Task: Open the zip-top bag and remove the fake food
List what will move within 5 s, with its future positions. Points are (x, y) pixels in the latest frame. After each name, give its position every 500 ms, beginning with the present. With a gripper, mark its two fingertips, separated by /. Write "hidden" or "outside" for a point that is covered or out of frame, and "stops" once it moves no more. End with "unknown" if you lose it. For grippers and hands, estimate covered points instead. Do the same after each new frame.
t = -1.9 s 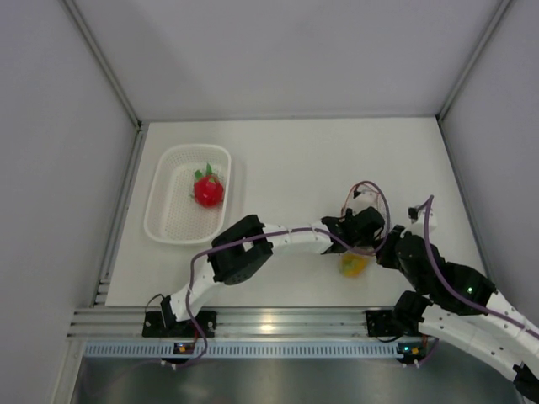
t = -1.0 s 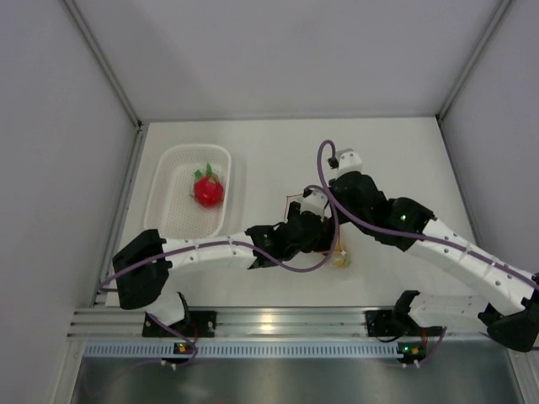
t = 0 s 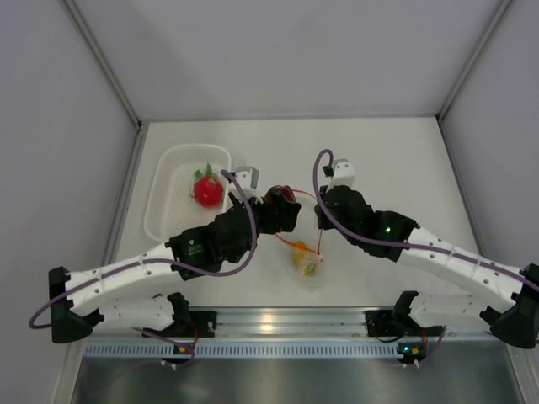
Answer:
clear zip-top bag with orange seal: (303, 236) (303, 229) (304, 229) (302, 229) (301, 229) (302, 231) (309, 235) (321, 236) (336, 240) (329, 233) (314, 238)
dark red fake apple: (280, 199) hidden (179, 208) (184, 210) (184, 210) hidden (184, 210) stops
yellow-green fake mango: (303, 258) (300, 252) (301, 251) (302, 251) (302, 251) (304, 251) (315, 251) (333, 252) (352, 251) (343, 232) (317, 250)
robot's left gripper: (270, 203)/(297, 204) (188, 191)/(214, 179) (164, 212)/(186, 201) (165, 204)/(190, 189) (227, 192)/(252, 185) (303, 197)/(306, 197) (315, 208)/(315, 208) (330, 230)/(330, 230) (331, 259)/(331, 259) (326, 258)/(326, 258) (307, 247)/(307, 247)
robot's right gripper: (316, 207)/(316, 207) (322, 202)/(323, 202) (324, 201)/(325, 201) (319, 201)/(320, 201) (319, 201)/(319, 201) (318, 202)/(318, 202) (320, 207)/(320, 207) (323, 206)/(323, 206) (333, 201)/(334, 201) (329, 205)/(329, 205) (333, 222)/(333, 222)

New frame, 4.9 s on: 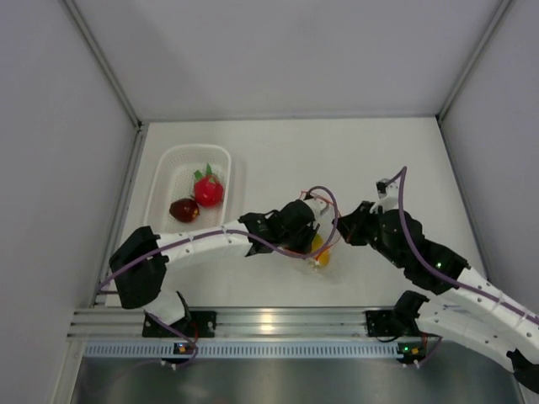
clear zip-top bag with orange seal: (316, 238) (300, 240) (308, 241) (323, 234) (340, 230) (349, 228) (326, 235) (301, 239) (302, 236) (315, 233) (319, 231)
yellow-green fake mango: (319, 250) (300, 247) (314, 244) hidden hidden (367, 226) hidden hidden hidden hidden hidden
robot's left gripper: (310, 250)/(310, 250) (295, 243)/(298, 244) (293, 244)/(313, 251) (315, 244)/(339, 252) (331, 244)/(354, 253) (349, 242)/(360, 246) (310, 242)/(329, 249) (275, 240)/(302, 251) (279, 231)/(305, 241) (293, 226)/(315, 236) (300, 225)/(319, 234)
robot's right gripper: (334, 220)/(335, 220) (315, 240)/(315, 240) (322, 236)/(322, 236) (327, 241)/(327, 241) (333, 243)/(333, 243) (336, 245)/(336, 245) (339, 242)/(340, 242) (312, 253)/(312, 253) (317, 260)/(317, 260) (318, 260)/(319, 259) (326, 255)/(327, 255)

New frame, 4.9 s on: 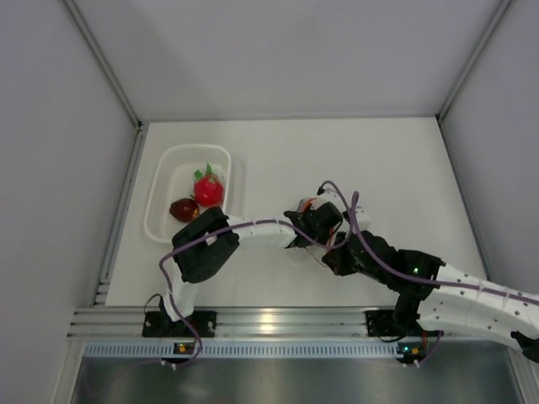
clear zip-top bag with orange seal: (320, 231) (314, 231) (306, 230) (293, 221) (295, 211) (301, 207) (317, 204) (328, 201) (329, 202) (343, 191) (348, 189)
yellow-green fake mango: hidden hidden (315, 220) (302, 210) (298, 199) (301, 209) (276, 210) hidden (202, 226) stops
robot's left gripper: (301, 225)/(319, 234) (300, 228)/(320, 237) (296, 231)/(316, 241) (285, 217)/(307, 223) (283, 210)/(305, 208) (289, 226)/(308, 223) (281, 233)/(300, 238) (195, 209)/(216, 199) (183, 231)/(204, 220) (182, 225)/(210, 212) (168, 212)/(201, 203)
robot's right gripper: (323, 258)/(324, 257) (338, 218)/(338, 218) (332, 209)/(333, 209) (320, 215)/(321, 215) (309, 217)/(310, 217) (318, 208)/(318, 208) (332, 196)/(333, 196) (344, 196)/(345, 196) (343, 199)/(343, 199) (355, 192)/(356, 192) (345, 180)/(346, 180)

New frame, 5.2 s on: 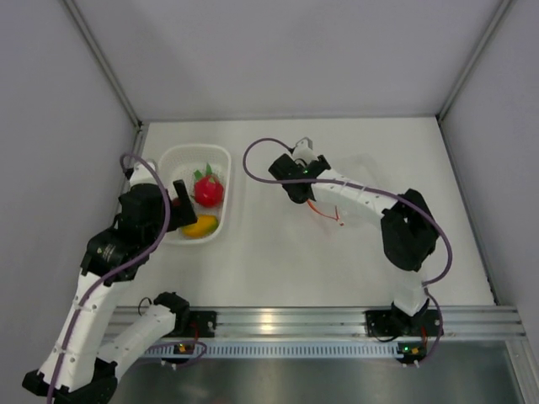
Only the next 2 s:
robot's left gripper: (157, 213)/(190, 205) (142, 227)/(175, 214) (151, 219)/(184, 209) (165, 218)/(197, 214) (166, 218)/(198, 215)
robot's right gripper: (332, 183)/(340, 179) (323, 167)/(360, 160) (376, 205)/(412, 204) (382, 214)/(420, 214) (381, 214)/(418, 215)

